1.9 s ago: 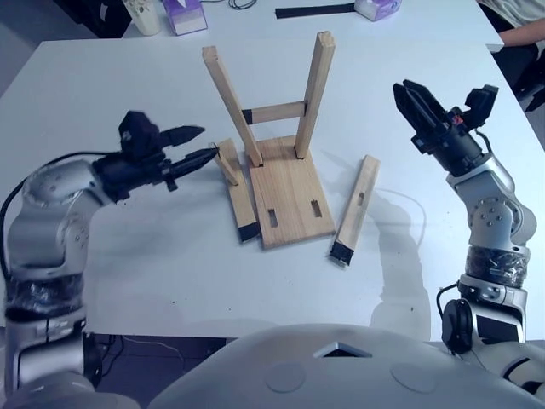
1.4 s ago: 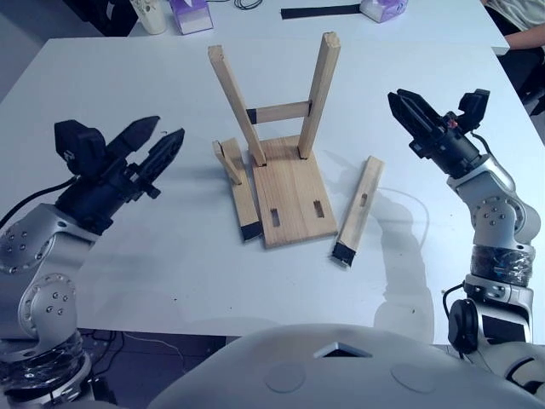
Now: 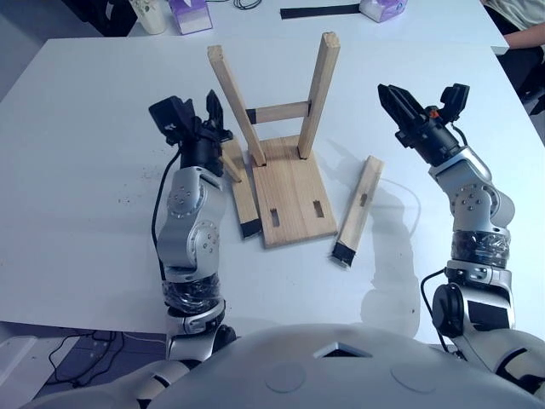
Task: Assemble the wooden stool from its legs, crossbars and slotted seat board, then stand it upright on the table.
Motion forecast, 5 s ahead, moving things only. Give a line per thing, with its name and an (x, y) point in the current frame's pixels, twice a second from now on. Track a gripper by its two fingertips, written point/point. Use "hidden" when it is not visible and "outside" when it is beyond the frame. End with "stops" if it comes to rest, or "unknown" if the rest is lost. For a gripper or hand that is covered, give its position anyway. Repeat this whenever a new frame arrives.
wooden leg with crossbar: (239, 186) (239, 186) (239, 185) (239, 184) (238, 184) (228, 181) (201, 173) hidden hidden (277, 4) (322, 21)
left gripper: (212, 94)/(212, 89) (220, 160)/(224, 155) (225, 179)/(237, 174) (230, 188)/(250, 182) (232, 198)/(253, 194) (218, 204)/(238, 204) (192, 199)/(212, 200) (199, 142)/(221, 143) (230, 53)/(254, 53) (260, 0)/(290, 31) (284, 49)/(312, 89)
right gripper: (390, 84)/(379, 84) (391, 103)/(381, 103) (386, 109)/(375, 108) (378, 111)/(368, 111) (375, 114)/(365, 112) (380, 114)/(370, 111) (405, 107)/(395, 102) outside outside outside outside

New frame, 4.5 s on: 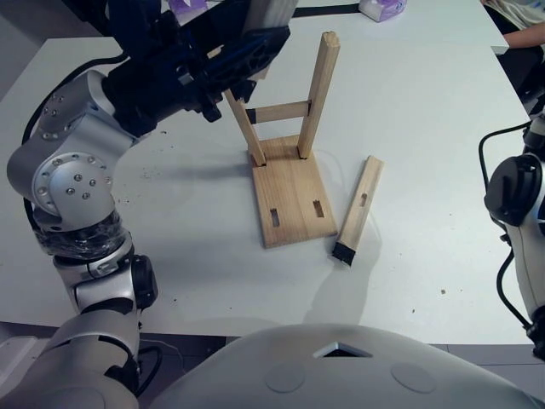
wooden stool seat with two legs: (286, 158) (286, 158) (286, 158) (286, 158) (286, 158) (286, 158) (286, 158) (286, 159) (287, 161) (277, 157) (271, 143)
wooden leg with crossbar: (277, 4) (322, 21) (324, 27) (315, 34) (322, 49) (346, 150) (342, 153) (341, 162) (341, 175) (323, 177) (310, 162)
left gripper: (260, 0)/(290, 31) (284, 49)/(312, 89) (284, 63)/(309, 102) (273, 82)/(297, 118) (244, 124)/(264, 148) (126, 130)/(148, 118) (108, 112)/(133, 101) (117, 115)/(140, 103) (120, 122)/(143, 112) (139, 121)/(162, 113) (147, 128)/(170, 119)
right gripper: outside outside outside outside (362, 0)/(375, 0) (348, 113)/(357, 139) (343, 120)/(348, 147) (340, 134)/(347, 163) (341, 150)/(349, 180) (323, 153)/(328, 181) (320, 140)/(321, 169)

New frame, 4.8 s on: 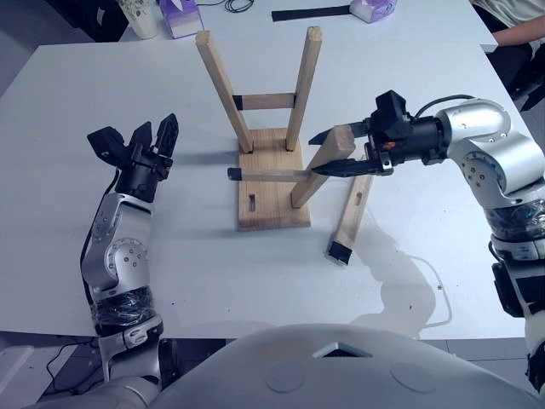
wooden stool seat with two legs: (269, 147) (275, 135) stops
wooden leg with crossbar: (309, 167) (311, 154) stops
wooden leg with slot: (357, 210) (357, 210) (357, 210) (366, 207) (372, 202) (373, 200) hidden hidden hidden hidden (341, 13)
left gripper: (150, 121)/(174, 113) (143, 139)/(164, 128) (148, 170)/(168, 158) (157, 175)/(176, 162) (155, 179)/(173, 165) (155, 178)/(172, 164) outside outside outside (223, 0)/(255, 0) (220, 0)/(253, 0)
right gripper: (308, 142)/(311, 170) (339, 137)/(336, 168) (317, 200)/(319, 232) (341, 210)/(346, 242) (375, 182)/(371, 209) (392, 177)/(384, 200) (396, 142)/(388, 159) (398, 71)/(388, 79) (400, 0)/(387, 0) (403, 0)/(404, 3) (401, 24)/(403, 56)

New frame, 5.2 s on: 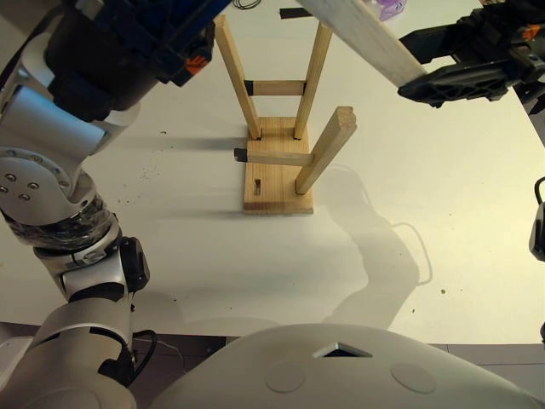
wooden leg with crossbar: (312, 151) (312, 151) (312, 151) (312, 151) (312, 151) (313, 150) (316, 149) (327, 153) (324, 158) (326, 150) (331, 135)
wooden leg with slot: (341, 13) (323, 11) (305, 9) (266, 34) (196, 99) (194, 142) (209, 164) (215, 164) (228, 158) (236, 157) (246, 152)
left gripper: (217, 0)/(251, 0) (211, 0)/(245, 0) (204, 0)/(238, 0) (195, 23)/(226, 27) (184, 80)/(205, 94) (203, 120)/(220, 140) (221, 146)/(233, 169) (231, 147)/(238, 172) (248, 146)/(250, 170) (254, 144)/(258, 167) (261, 139)/(270, 160)
right gripper: (399, 39)/(398, 91) (399, 24)/(398, 69) (399, 9)/(398, 47) (410, 0)/(408, 26) (440, 0)/(430, 7) (442, 0)/(430, 0) (439, 0)/(426, 0) (444, 0)/(429, 3) (423, 10)/(410, 21) (355, 6)/(336, 32) (287, 56)/(275, 72)

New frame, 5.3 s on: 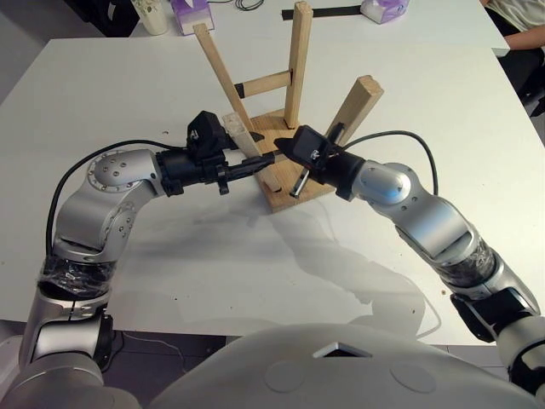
wooden stool seat with two legs: (278, 129) (281, 129) (278, 133) (275, 132) (273, 130) (275, 131) (282, 133) (285, 134) stops
wooden leg with crossbar: (334, 134) (335, 135) (327, 143) (319, 143) (311, 143) (313, 145) (330, 144) (338, 142) (338, 142) (334, 145) (326, 151)
wooden leg with slot: (250, 151) (252, 150) (244, 155) (236, 151) (227, 147) (228, 148) (246, 153) (256, 155) (256, 155) (250, 154) (240, 152)
left gripper: (265, 137)/(274, 159) (267, 136)/(275, 159) (261, 143)/(267, 166) (220, 141)/(236, 158) (180, 140)/(206, 149) (196, 143)/(221, 154) (188, 142)/(213, 144) (168, 141)/(190, 137) (145, 157)/(157, 155) (156, 167)/(160, 166) (222, 125)/(227, 125)
right gripper: (276, 139)/(273, 141) (351, 0)/(345, 0) (351, 114)/(347, 118) (356, 122)/(353, 125) (361, 129)/(359, 132) (327, 124)/(326, 127) (335, 96)/(334, 99) (396, 69)/(393, 72) (446, 65)/(442, 67) (419, 98)/(416, 100) (352, 110)/(348, 112)

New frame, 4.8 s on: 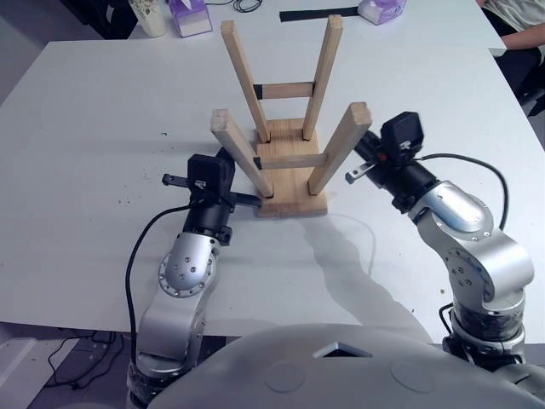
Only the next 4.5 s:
wooden stool seat with two legs: (288, 135) (287, 136) (287, 136) (288, 136) (290, 135) (292, 141) (298, 153) (303, 163) (307, 159) (318, 153)
wooden leg with crossbar: (327, 150) (325, 152) (322, 153) (321, 156) (321, 158) (316, 166) (307, 186) (300, 202) (291, 194) (257, 173)
wooden leg with slot: (241, 153) (239, 152) (236, 151) (235, 150) (234, 148) (231, 152) (224, 160) (218, 165) (221, 153) (227, 115)
left gripper: (223, 147)/(228, 147) (220, 91)/(226, 91) (217, 34)/(223, 34) (221, 10)/(228, 10) (213, 83)/(218, 84) (186, 178)/(190, 179) (188, 195)/(191, 197) (201, 214)/(205, 216) (249, 224)/(250, 227) (238, 194)/(240, 197)
right gripper: (353, 130)/(349, 133) (351, 80)/(347, 82) (350, 30)/(345, 31) (336, 6)/(332, 7) (317, 60)/(314, 63) (323, 136)/(321, 138) (338, 159)/(337, 162) (349, 173)/(348, 176) (347, 156)/(346, 158) (356, 169)/(355, 171)

